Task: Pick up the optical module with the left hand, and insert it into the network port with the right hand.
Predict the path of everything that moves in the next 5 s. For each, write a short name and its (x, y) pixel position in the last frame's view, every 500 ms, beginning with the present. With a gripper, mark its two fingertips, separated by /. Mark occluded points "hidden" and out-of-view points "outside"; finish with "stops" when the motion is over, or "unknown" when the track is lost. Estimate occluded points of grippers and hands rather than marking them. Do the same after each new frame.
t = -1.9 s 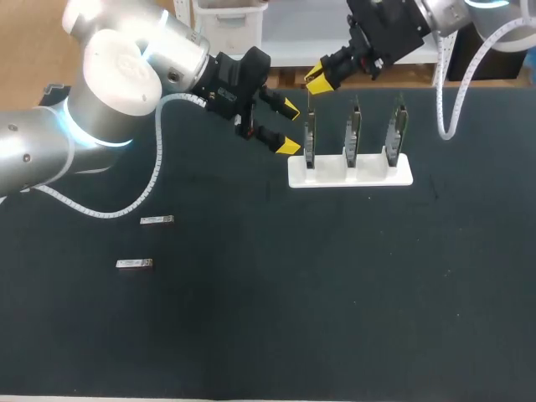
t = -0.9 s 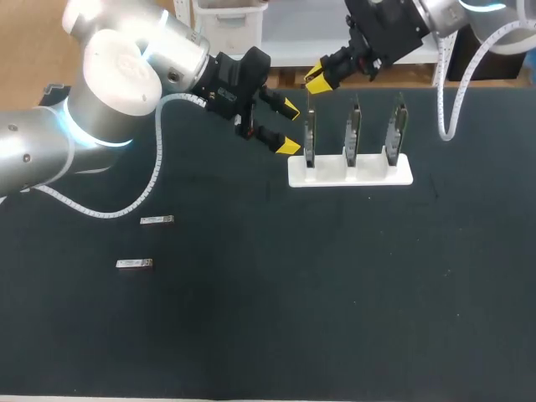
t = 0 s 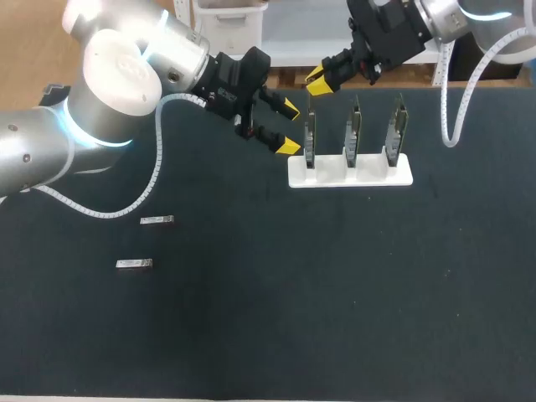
small silver optical module: (311, 94) (311, 93) (311, 92) (310, 93) (310, 97) (310, 100) (311, 110) stops
robot's right gripper: (310, 90)/(310, 85) (312, 89)/(311, 84) (311, 89)/(310, 85) (310, 89)/(309, 84) (310, 92)/(309, 87) (309, 95)/(309, 90) (310, 98)/(306, 79) (311, 93)/(309, 84) (309, 94)/(309, 94) (308, 96)/(308, 96) (309, 100)/(309, 100)

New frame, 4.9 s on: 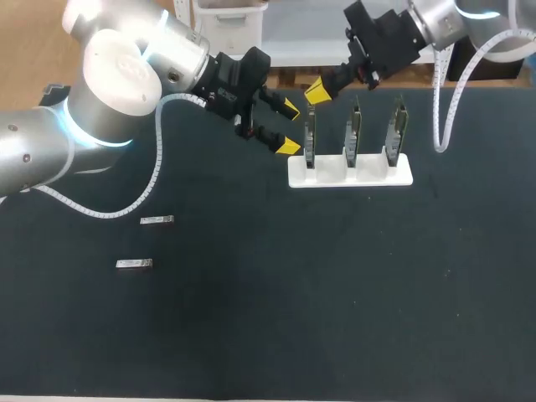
robot's right gripper: (309, 99)/(309, 99) (310, 101)/(309, 101) (309, 101)/(309, 101) (311, 77)/(311, 77) (352, 75)/(352, 75) (370, 88)/(370, 88) (375, 97)/(375, 97) (374, 97)/(374, 97) (374, 98)/(374, 97) (375, 103)/(370, 89) (378, 110)/(367, 83)

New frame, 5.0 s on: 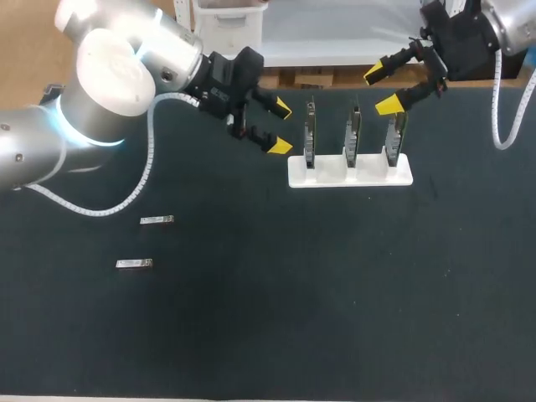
small silver optical module: (157, 219) (157, 219) (157, 219) (157, 219) (157, 219) (157, 219) (157, 219) (157, 219) (159, 218) (165, 214) (194, 158)
robot's left gripper: (288, 117)/(288, 149) (240, 123)/(239, 158) (185, 139)/(184, 176) (155, 167)/(153, 207) (149, 190)/(145, 228) (149, 202)/(145, 239) (149, 206)/(146, 242) (148, 209)/(146, 246) (148, 220)/(147, 236) (155, 216)/(154, 221) (190, 161)/(190, 166)

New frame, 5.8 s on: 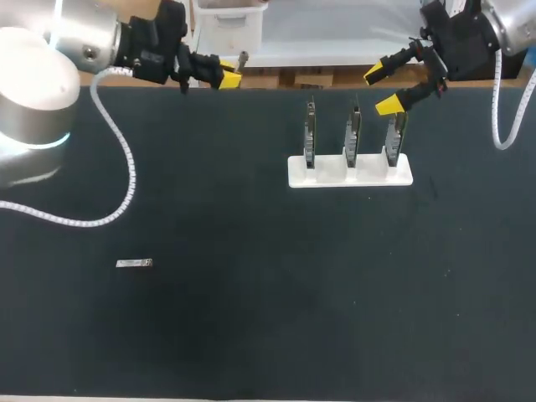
small silver optical module: (240, 68) (280, 65) (320, 63) (343, 64) (357, 73) (363, 74) stops
robot's left gripper: (236, 76)/(237, 80) (278, 70)/(279, 74) (319, 73)/(320, 78) (343, 75)/(343, 79) (358, 82)/(358, 87) (364, 83)/(365, 87) stops
robot's right gripper: (378, 110)/(367, 83) (378, 110)/(367, 83) (378, 110)/(367, 83) (378, 110)/(367, 83) (378, 110)/(367, 83) (378, 110)/(367, 83) (378, 110)/(367, 83) (378, 110)/(367, 83) (378, 110)/(367, 83) (379, 104)/(370, 76) (379, 85)/(371, 55)

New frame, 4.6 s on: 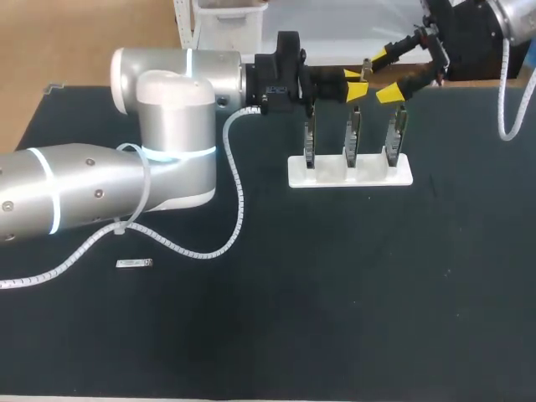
robot's left gripper: (364, 83)/(365, 88) (364, 83)/(365, 88) (364, 83)/(365, 88) (364, 83)/(365, 88) (364, 83)/(365, 88) (365, 84)/(366, 89) (362, 79)/(366, 92) (354, 76)/(363, 107) (348, 85)/(356, 117) (341, 95)/(348, 126) (342, 99)/(346, 130)
robot's right gripper: (379, 99)/(371, 71) (379, 85)/(370, 56) (369, 84)/(358, 54) (368, 83)/(358, 54) (367, 79)/(360, 58) (364, 71)/(362, 66) stops

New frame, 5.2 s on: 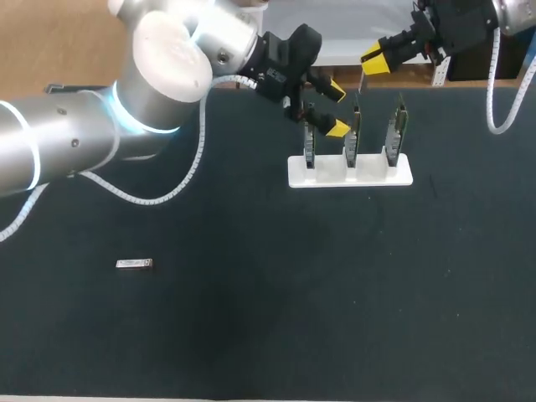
small silver optical module: (363, 75) (364, 77) (365, 77) (365, 77) (364, 79) (361, 83) (359, 87) (358, 90) (356, 93) stops
robot's right gripper: (364, 69)/(362, 65) (364, 71)/(363, 66) (366, 71)/(365, 66) (366, 71)/(365, 67) (366, 71)/(365, 66) (362, 76)/(361, 71) (359, 83)/(358, 78) (359, 86)/(358, 82) (357, 88)/(355, 84) (355, 90)/(353, 85) (354, 85)/(353, 80)

